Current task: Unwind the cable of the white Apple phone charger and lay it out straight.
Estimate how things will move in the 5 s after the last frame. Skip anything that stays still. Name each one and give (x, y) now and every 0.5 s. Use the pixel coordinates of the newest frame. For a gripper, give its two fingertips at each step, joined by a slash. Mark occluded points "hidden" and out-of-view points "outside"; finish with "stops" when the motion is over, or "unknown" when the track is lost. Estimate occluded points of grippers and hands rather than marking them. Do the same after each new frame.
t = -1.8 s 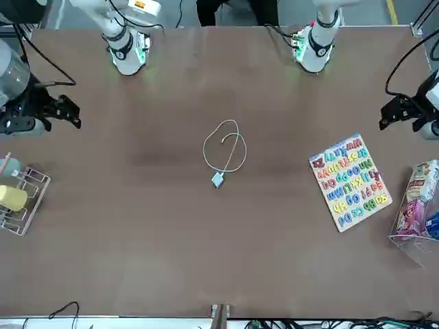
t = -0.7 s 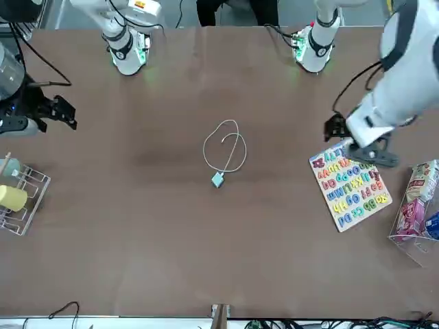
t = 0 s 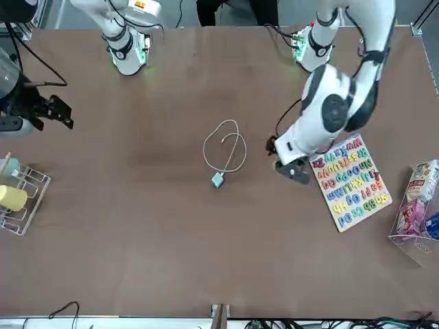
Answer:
white phone charger with cable: (224, 152) (224, 152) (224, 152) (224, 152) (224, 152) (224, 152) (225, 152) (227, 153) (229, 151) (228, 142) (224, 124)
left gripper: (71, 128)/(71, 117) (72, 128)/(72, 117) (73, 127)/(72, 117) (73, 127)/(72, 117) (73, 128)/(72, 117) (73, 128)/(72, 118) (73, 130)/(72, 120) (85, 139)/(84, 129) (112, 160)/(115, 151) (146, 178)/(151, 171) (173, 179)/(178, 172)
right gripper: (268, 156)/(269, 145) (251, 162)/(254, 152) (241, 167)/(246, 157) (239, 166)/(245, 157) (237, 166)/(244, 157) (239, 165)/(243, 159) (241, 163)/(243, 160) (247, 160)/(249, 157) (252, 147)/(254, 144) (246, 106)/(249, 103) (234, 54)/(237, 52)

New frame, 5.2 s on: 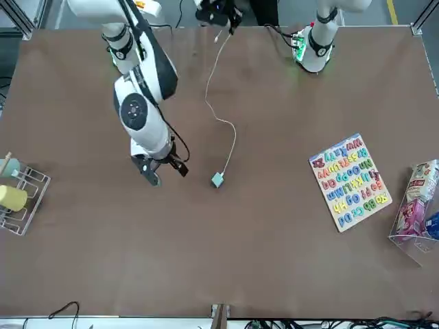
white phone charger with cable: (222, 116) (221, 108) (220, 104) (220, 104) (220, 104) (220, 104) (220, 104) (219, 104) (217, 106) (214, 110) (211, 117)
left gripper: (182, 176)/(187, 169) (202, 173)/(211, 169) (211, 179)/(221, 176) (216, 180)/(227, 180) (216, 180)/(229, 181) (216, 180)/(230, 182) (215, 180)/(228, 183) (214, 180)/(225, 184) (211, 185)/(221, 188) (207, 194)/(217, 197) (202, 209)/(212, 211)

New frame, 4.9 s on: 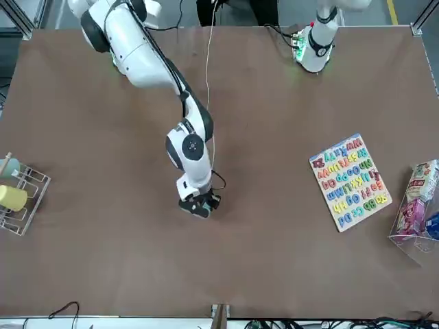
white phone charger with cable: (211, 116) (209, 122) (209, 126) (210, 131) (210, 135) (211, 146) (211, 150) stops
left gripper: (202, 207)/(213, 210) (200, 215)/(211, 217) (198, 222)/(208, 223) (196, 228)/(206, 229) (192, 231)/(207, 232) (182, 239)/(196, 238) (157, 242)/(167, 243) (118, 225)/(125, 230) (89, 195)/(92, 193) (65, 165)/(64, 155) (57, 149)/(56, 138)
right gripper: outside (224, 8)/(226, 7) (224, 11)/(227, 10) (225, 14)/(228, 14) (225, 17)/(230, 17) (224, 17)/(232, 18) (230, 19)/(238, 19) (248, 50)/(258, 48) (268, 95)/(270, 89) (289, 134)/(285, 125) (320, 146)/(318, 137)

